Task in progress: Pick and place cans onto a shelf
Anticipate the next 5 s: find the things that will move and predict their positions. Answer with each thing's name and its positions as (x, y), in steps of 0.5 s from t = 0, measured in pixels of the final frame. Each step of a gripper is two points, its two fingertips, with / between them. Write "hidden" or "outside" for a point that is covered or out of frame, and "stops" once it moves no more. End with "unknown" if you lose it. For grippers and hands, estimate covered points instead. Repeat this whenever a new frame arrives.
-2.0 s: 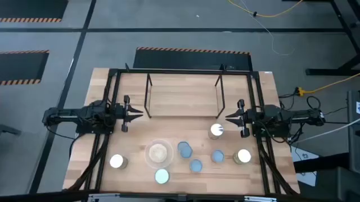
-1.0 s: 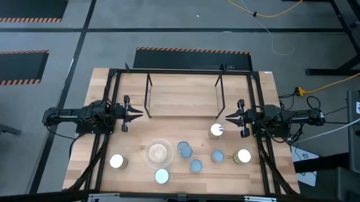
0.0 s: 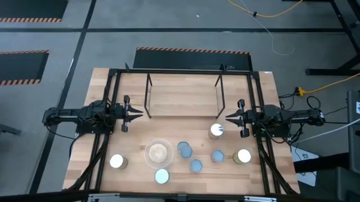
robot's left gripper: (143, 113)/(143, 115) (143, 112)/(143, 114) (143, 108)/(143, 114) (143, 107)/(144, 115) (143, 106)/(143, 115) (139, 101)/(139, 110) (136, 94)/(134, 102) (152, 96)/(151, 104) (140, 138)/(146, 141) (120, 160)/(128, 164) (119, 161)/(127, 166)

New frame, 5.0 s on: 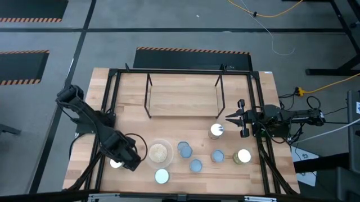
green-labelled can: (119, 162) (119, 162) (118, 162) (118, 161) (120, 161) (128, 159) (141, 152) (155, 141) (165, 125) (166, 107) (164, 93)
robot's left gripper: (119, 161)/(127, 166) (118, 161)/(126, 166) (119, 161)/(123, 164) (121, 162)/(121, 162) (122, 163)/(122, 163) (129, 164)/(129, 164) (137, 156)/(137, 156) (150, 141)/(150, 141) (159, 124)/(159, 124) (160, 105)/(160, 105) (158, 93)/(158, 93)

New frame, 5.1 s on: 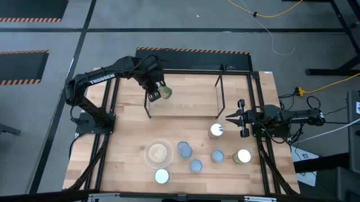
green-labelled can: (164, 91) (165, 84) (167, 82) (163, 85) stops
robot's left gripper: (157, 91)/(157, 91) (159, 85)/(159, 85) (162, 82)/(162, 82) (159, 85)/(159, 85) (160, 89)/(160, 89) (160, 89)/(160, 89) (161, 89)/(161, 89) (162, 88)/(162, 89) stops

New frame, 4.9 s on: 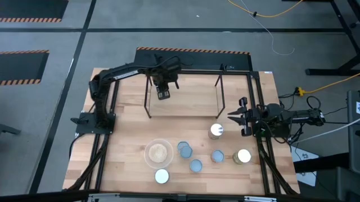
small orange-labelled can: (218, 157) (218, 157) (218, 157) (218, 157) (218, 157) (218, 157) (218, 157) (218, 157) (217, 157) (217, 157) (209, 149)
robot's left gripper: (163, 86)/(164, 89) (161, 95)/(161, 99) (160, 115)/(160, 119) (163, 125)/(162, 129) (162, 128)/(161, 133) stops
robot's right gripper: (228, 117)/(227, 114) (235, 115)/(233, 107) (231, 120)/(229, 112) (225, 145)/(221, 138) (222, 166)/(219, 158) (224, 165)/(222, 158) (224, 164)/(222, 157) (223, 161)/(221, 157) (222, 160)/(222, 160) (220, 163)/(220, 162) (215, 162)/(215, 161)

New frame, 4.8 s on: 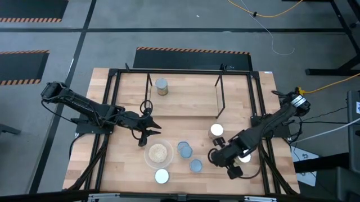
small orange-labelled can: (217, 157) (198, 136) (184, 121) (177, 115) (170, 108) (166, 104) stops
robot's right gripper: (219, 164)/(219, 163) (202, 147)/(202, 146) (184, 118)/(184, 118) (173, 109)/(173, 109) (170, 108)/(170, 108) (168, 107)/(168, 107) stops

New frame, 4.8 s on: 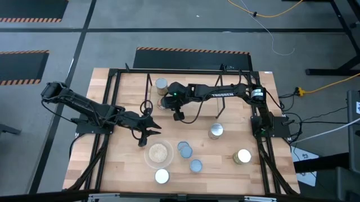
robot's right gripper: (166, 108)/(166, 107) (166, 107)/(166, 106) (167, 108)/(167, 107) (168, 108)/(168, 107) (168, 109)/(168, 108) (168, 109)/(168, 109) (168, 109)/(167, 108) (167, 110)/(167, 107) (163, 108)/(163, 105) (169, 106)/(169, 104) (196, 121)/(194, 118)

